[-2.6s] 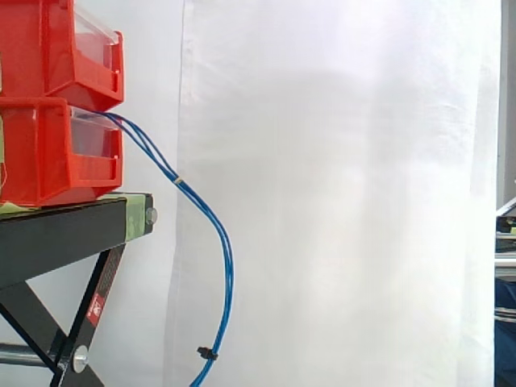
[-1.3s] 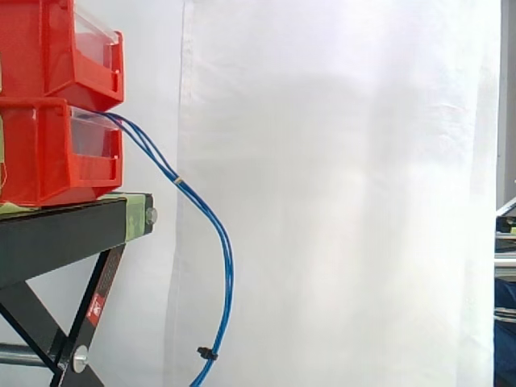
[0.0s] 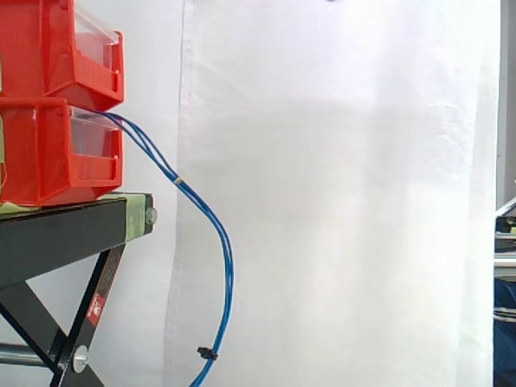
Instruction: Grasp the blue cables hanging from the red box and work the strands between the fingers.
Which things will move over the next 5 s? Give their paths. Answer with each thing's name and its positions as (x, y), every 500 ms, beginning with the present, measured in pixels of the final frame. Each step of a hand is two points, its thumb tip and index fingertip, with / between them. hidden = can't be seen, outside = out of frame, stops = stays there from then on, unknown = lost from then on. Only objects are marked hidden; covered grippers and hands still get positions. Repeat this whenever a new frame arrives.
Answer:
five-fingered robot hand: outside outside (395, 0)/(222, 16) (395, 0)/(246, 52) (361, 24)/(213, 165) (355, 23)/(210, 154) (339, 55)/(211, 171) (348, 34)/(225, 148) (340, 56)/(226, 164) (323, 91)/(211, 186) (286, 115)/(181, 209)

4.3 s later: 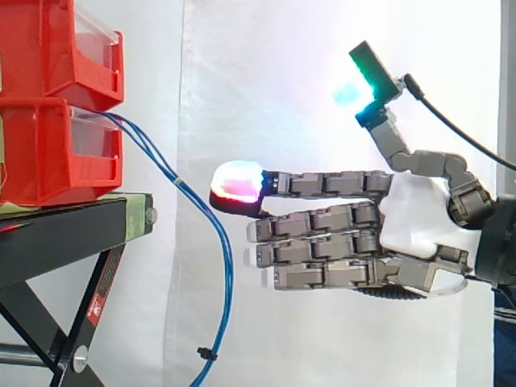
five-fingered robot hand: (334, 85)/(218, 181) (306, 98)/(201, 194) (256, 139)/(152, 232) (243, 149)/(138, 244) (241, 142)/(134, 236) (238, 128)/(126, 222) (236, 119)/(121, 212) (235, 118)/(120, 211) (234, 117)/(119, 213) (230, 119)/(117, 217) (227, 122)/(116, 222)

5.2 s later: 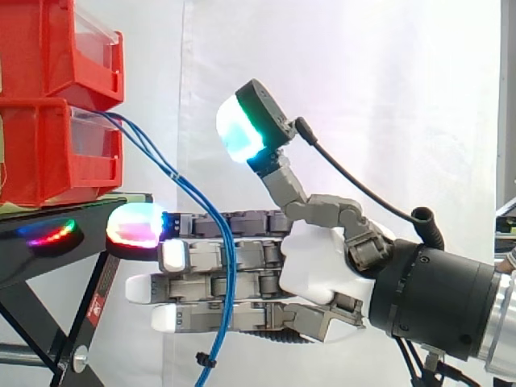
blue cable bundle: (227, 233) (240, 232) (246, 232) (252, 233) (257, 233) (258, 233) (259, 230) (261, 226) (259, 224) (257, 221) (255, 217)
five-fingered robot hand: (226, 123)/(116, 223) (223, 127)/(115, 225) (220, 129)/(119, 224) (218, 131)/(123, 224) (216, 133)/(127, 223) (214, 132)/(132, 218) (215, 121)/(135, 205) (216, 118)/(143, 197) (210, 115)/(142, 191) (205, 112)/(140, 185) (198, 108)/(141, 175)

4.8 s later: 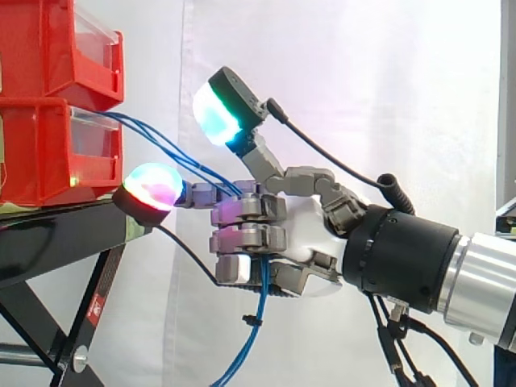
blue cable bundle: (256, 220) (255, 214) (257, 216) (257, 216) (256, 213) (256, 211) (259, 206) (265, 199) (272, 193) (270, 185) (268, 187)
five-fingered robot hand: (202, 110)/(139, 181) (194, 108)/(144, 171) (190, 119)/(148, 175) (187, 123)/(153, 173) (184, 121)/(150, 171) (182, 119)/(147, 169) (180, 116)/(148, 163) (179, 114)/(152, 156) (178, 111)/(156, 148) (170, 107)/(151, 142) (163, 115)/(148, 149)

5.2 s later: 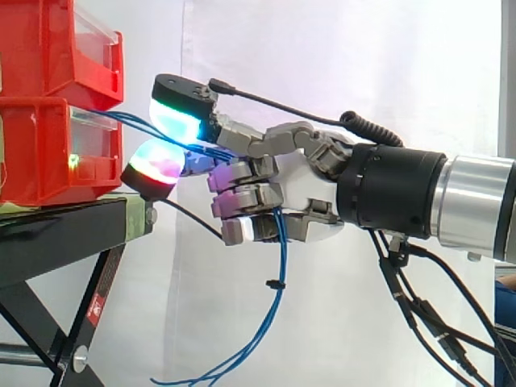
blue cable bundle: (268, 189) (275, 160) (280, 161) (282, 170) (282, 167) (281, 156) (279, 147) (278, 147) (277, 148) (279, 149) (281, 152)
five-fingered robot hand: (162, 123)/(148, 154) (163, 90)/(149, 121) (165, 92)/(153, 123) (168, 104)/(157, 137) (167, 102)/(157, 135) (163, 92)/(155, 123) (160, 85)/(152, 113) (155, 88)/(146, 115) (153, 88)/(143, 115) (157, 94)/(148, 119) (162, 106)/(153, 129)

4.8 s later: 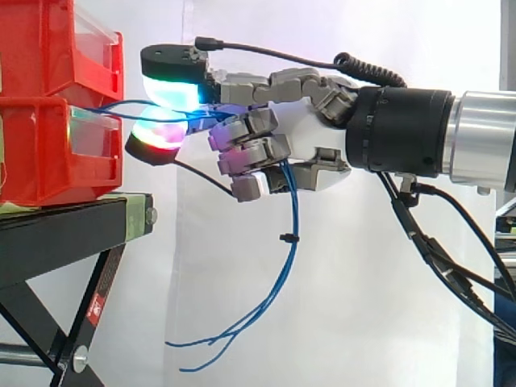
blue cable bundle: (280, 150) (284, 156) (285, 150) (293, 135) (297, 147) (300, 153) stops
five-fingered robot hand: (159, 96)/(150, 121) (167, 120)/(158, 142) (166, 112)/(155, 134) (170, 89)/(159, 111) (176, 111)/(162, 132) (179, 129)/(159, 146) (180, 135)/(154, 146) (177, 126)/(158, 140) (176, 129)/(156, 143) (176, 132)/(151, 145) (176, 134)/(147, 146)

